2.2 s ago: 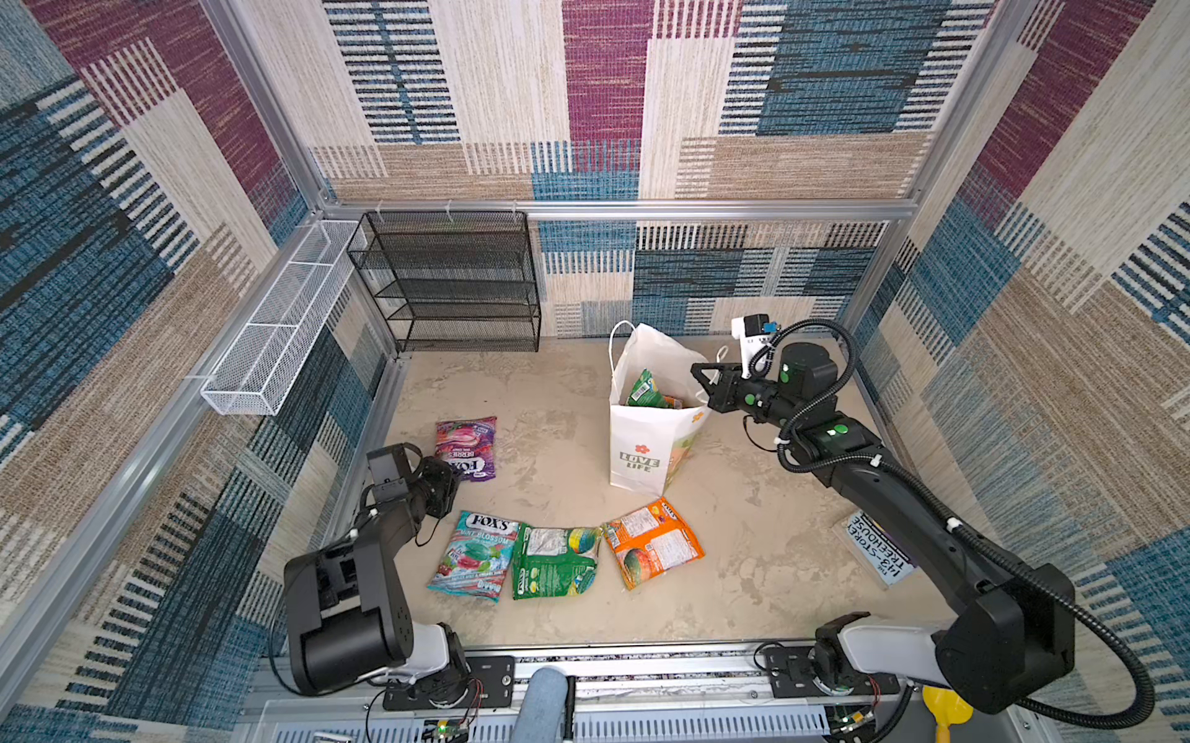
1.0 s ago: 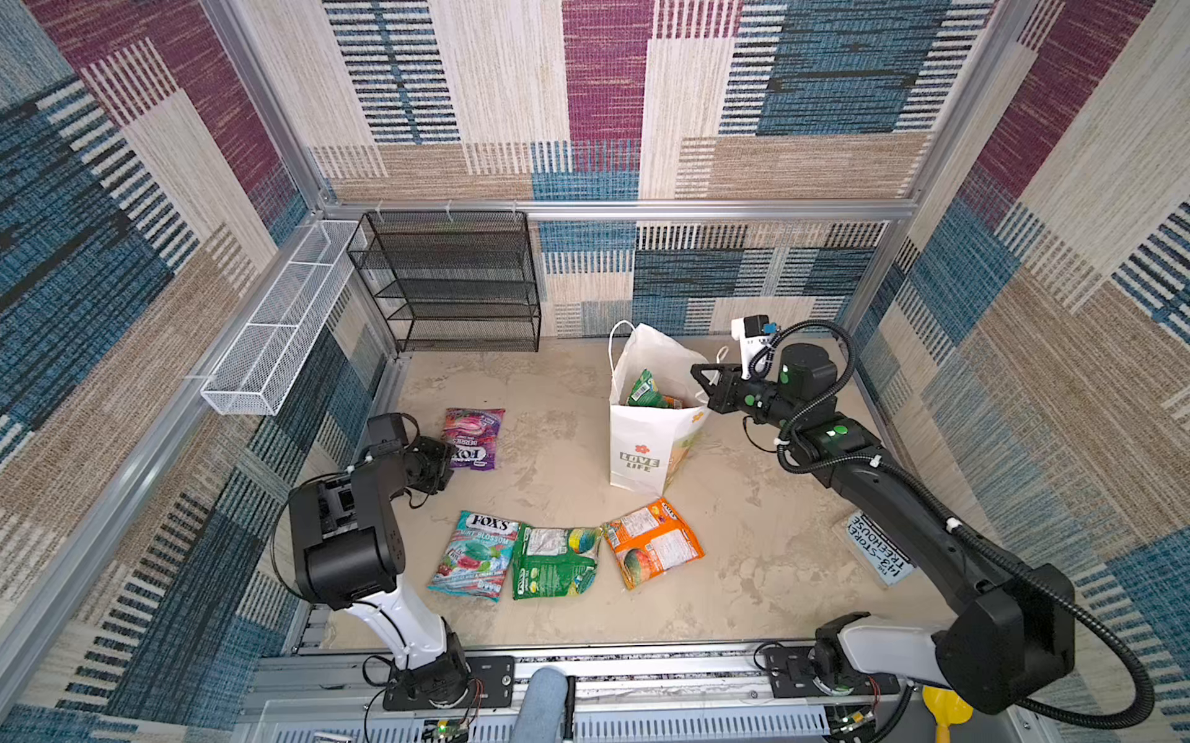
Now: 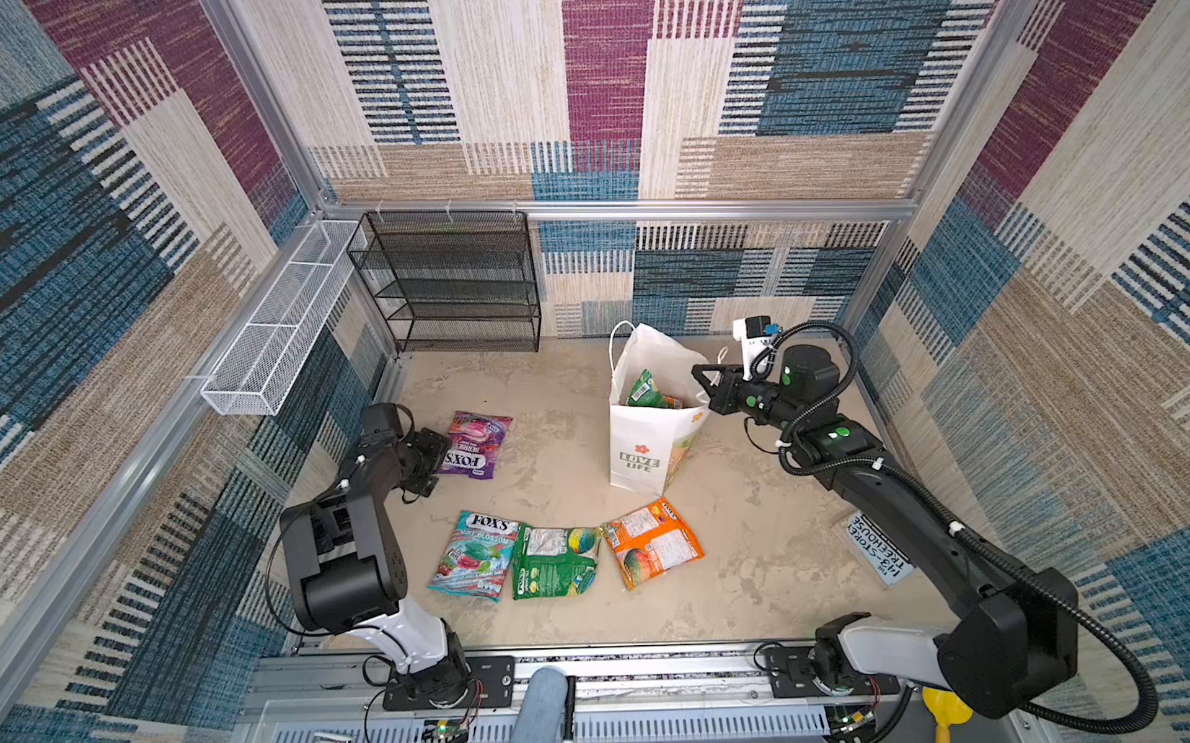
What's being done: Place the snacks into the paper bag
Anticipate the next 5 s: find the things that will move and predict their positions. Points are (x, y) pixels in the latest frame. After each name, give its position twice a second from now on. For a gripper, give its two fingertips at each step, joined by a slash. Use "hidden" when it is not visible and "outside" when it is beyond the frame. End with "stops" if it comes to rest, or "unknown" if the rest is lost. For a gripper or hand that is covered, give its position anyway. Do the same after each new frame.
purple candy packet: (474, 446) (472, 446) (472, 449) (475, 440) (526, 393) (616, 355) (656, 373) hidden hidden (658, 401) (658, 401)
robot's left gripper: (437, 478)/(451, 446) (436, 475)/(466, 441) (445, 471)/(463, 454) (455, 471)/(461, 463) (483, 395)/(491, 388) (602, 342)/(614, 341) (635, 354)/(647, 355) (644, 387)/(654, 389) (636, 399)/(668, 405) (630, 358)/(681, 359) (571, 408)/(626, 406)

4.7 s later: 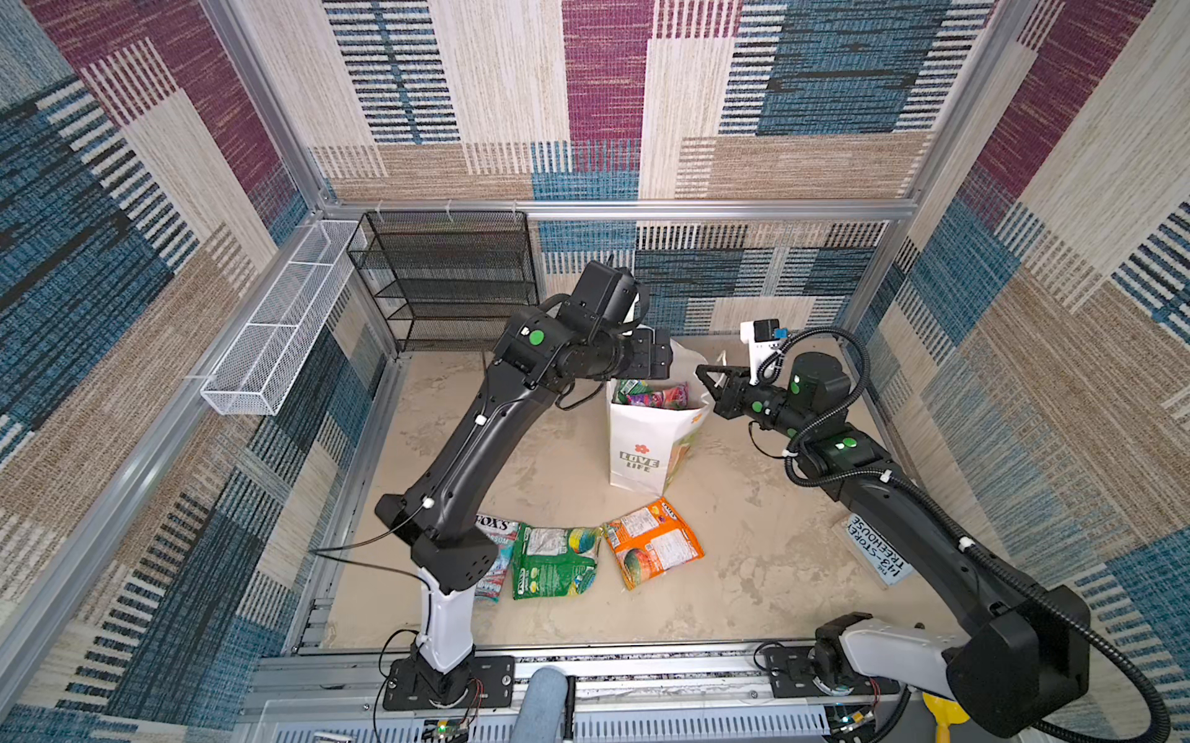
teal candy packet: (476, 554) (476, 554) (476, 554) (476, 554) (480, 538) (484, 528) (481, 521) (481, 495) (512, 428) (595, 370) (659, 345)
robot's left gripper: (620, 359)/(671, 358) (521, 458)/(575, 449) (467, 585)/(509, 547) (475, 612)/(506, 565) (490, 576)/(507, 542) (497, 562)/(502, 552) (495, 540)/(496, 539) (491, 505)/(492, 504) (509, 425)/(511, 424) (574, 350)/(575, 350) (663, 333)/(664, 333)

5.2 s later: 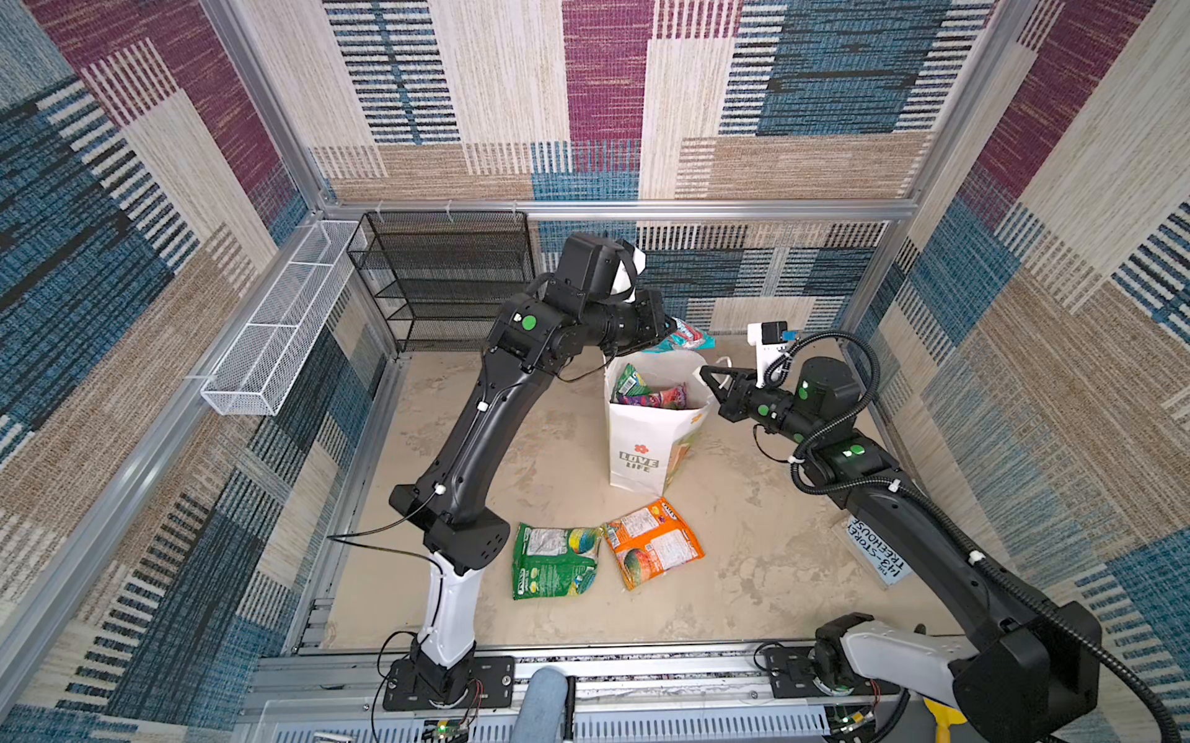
teal candy packet: (675, 338) (658, 367) (651, 390) stops
robot's left gripper: (673, 325)/(674, 325) (667, 353)/(668, 353) (677, 368)/(678, 368) (667, 382)/(683, 378) (665, 357)/(696, 348) (630, 382)/(666, 376) (542, 485)/(586, 478) (508, 569)/(552, 544) (505, 583)/(547, 556) (517, 576)/(544, 558) (535, 567)/(546, 559)

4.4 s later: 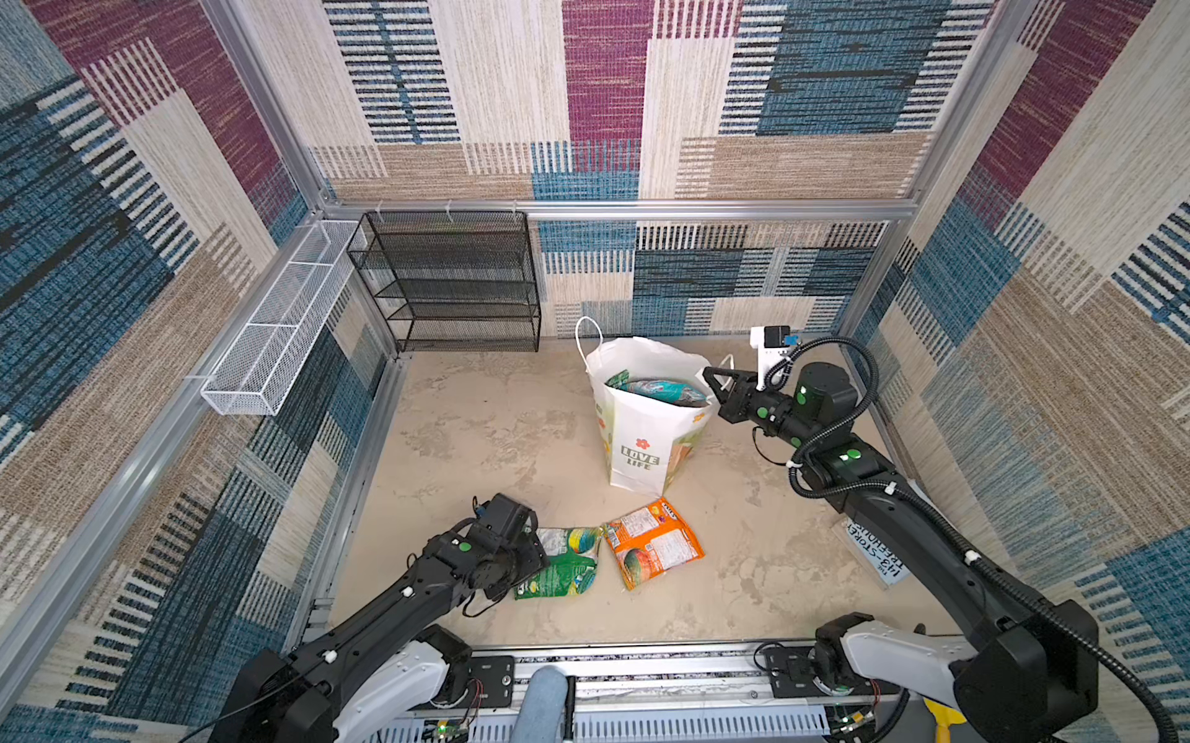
green snack packet: (556, 561) (560, 555) (563, 550) (563, 503) (627, 381) (655, 360) (662, 373) (660, 385) (657, 388) stops
robot's left gripper: (515, 577)/(545, 557) (530, 570)/(546, 559) (544, 557)/(546, 555) (541, 509)/(544, 506) (596, 386)/(600, 384) (645, 339)/(649, 337) (641, 374)/(644, 373) (640, 388)/(644, 387) (633, 393)/(651, 388) (619, 369)/(656, 359) (567, 479)/(606, 461)

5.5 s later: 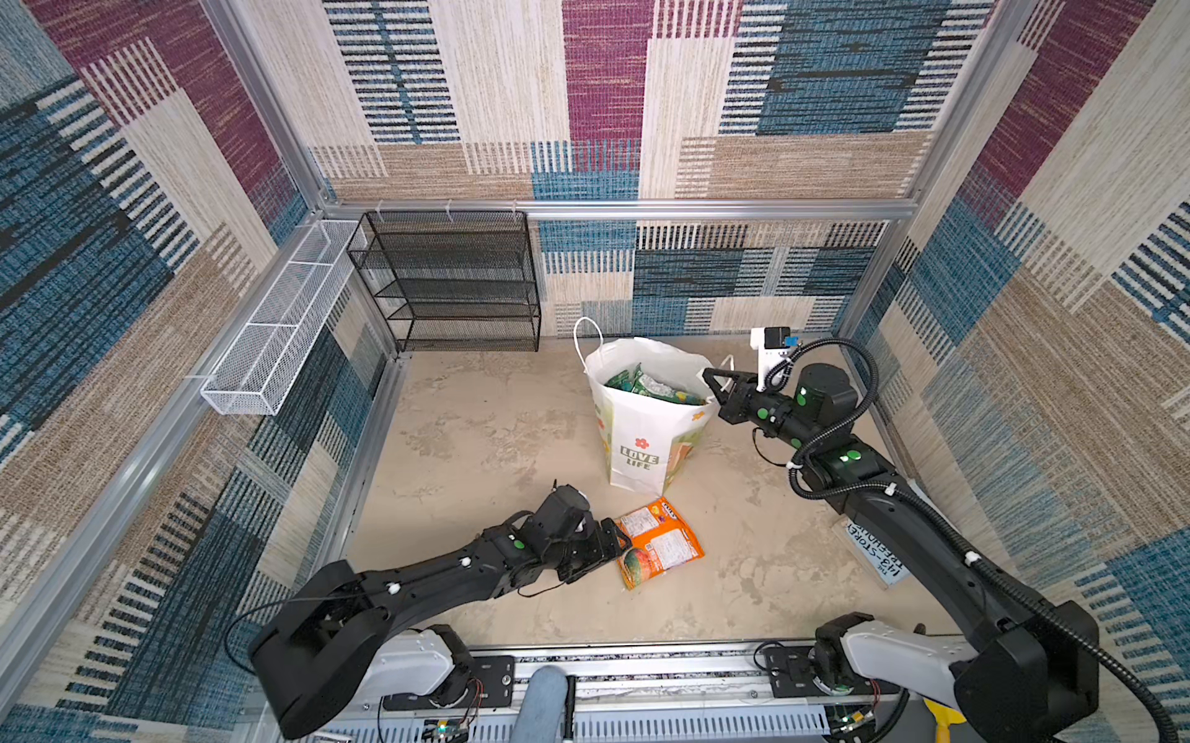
orange snack packet: (653, 542) (679, 535) (692, 529) (667, 529) (606, 486) (600, 399) (638, 345) (673, 366) (676, 374) (677, 382) (666, 386)
robot's left gripper: (598, 561)/(630, 544) (641, 552)/(659, 539) (657, 547)/(658, 546) (652, 530)/(653, 529) (602, 488)/(603, 487) (604, 395)/(606, 394) (647, 327)/(649, 327) (676, 366)/(677, 366) (672, 376)/(674, 376) (672, 377)/(673, 377) (661, 363)/(663, 362)

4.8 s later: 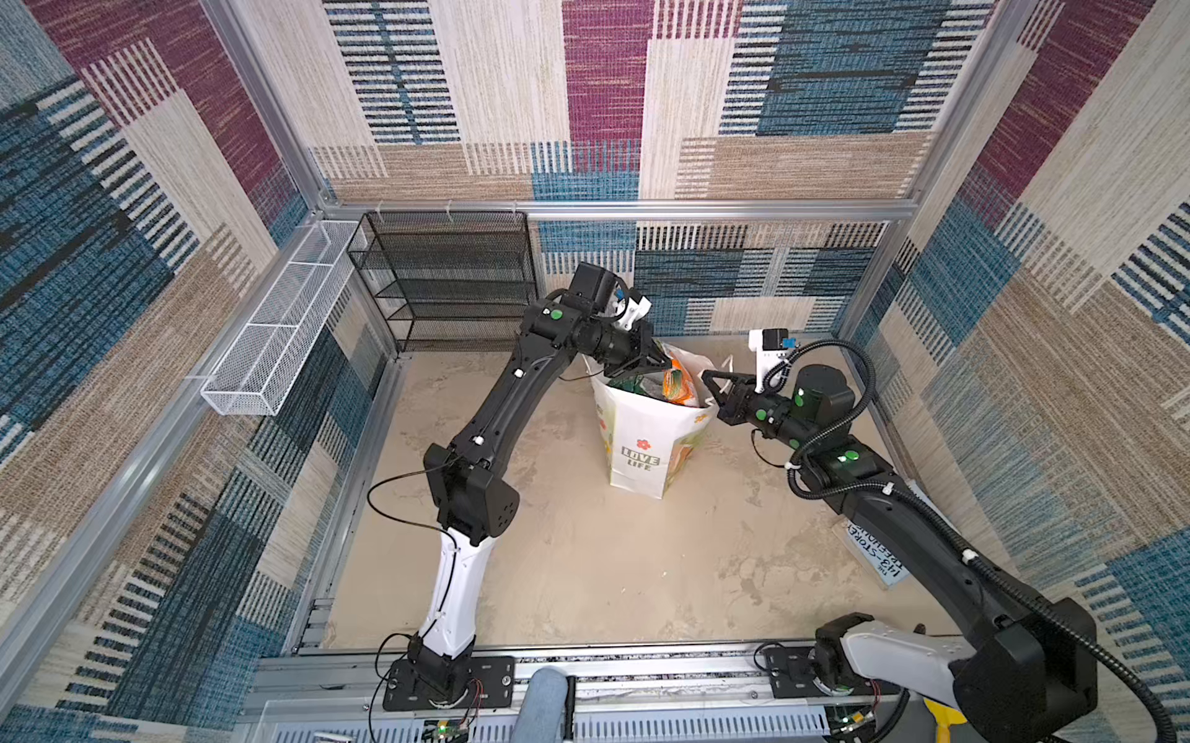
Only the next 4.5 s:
green snack packet: (645, 394) (643, 394) (643, 394) (643, 394) (643, 394) (643, 394) (643, 394) (641, 396) hidden (619, 403)
orange snack packet: (671, 385) (660, 388) (668, 390) (671, 390) (668, 388) (663, 384) (662, 383) (659, 384) (639, 390) (633, 393)
robot's left gripper: (671, 366)/(672, 365) (640, 370)/(646, 367) (618, 353)/(641, 351) (655, 377)/(672, 379) (642, 377)/(663, 377) (580, 336)/(633, 335) (561, 332)/(592, 328) (599, 340)/(600, 340) (600, 341)/(601, 341) (597, 360)/(598, 360)
robot's right gripper: (703, 374)/(704, 374) (701, 375)/(702, 375) (701, 376)/(701, 376) (701, 376)/(702, 376) (701, 376)/(702, 376) (701, 376)/(702, 376) (702, 375)/(702, 375) (703, 373)/(704, 373) (675, 315)/(676, 315) (671, 359)/(672, 359)

